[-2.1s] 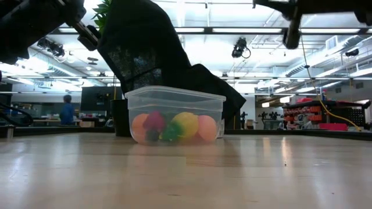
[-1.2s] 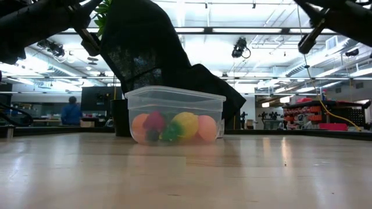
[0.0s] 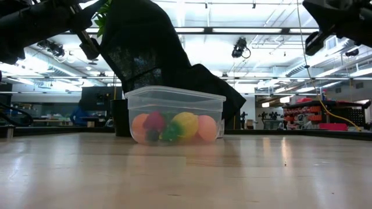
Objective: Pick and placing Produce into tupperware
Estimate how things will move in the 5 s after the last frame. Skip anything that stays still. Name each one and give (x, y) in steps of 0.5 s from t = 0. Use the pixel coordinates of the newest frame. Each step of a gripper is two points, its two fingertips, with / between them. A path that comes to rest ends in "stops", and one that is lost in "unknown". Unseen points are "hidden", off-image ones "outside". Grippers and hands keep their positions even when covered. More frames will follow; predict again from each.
robot's left gripper: outside outside (112, 0)/outside outside outside outside outside outside outside (83, 26)/(82, 26) (90, 46)/(90, 46)
robot's right gripper: (304, 2)/(304, 2) (293, 42)/(293, 42) (290, 53)/(290, 53) stops

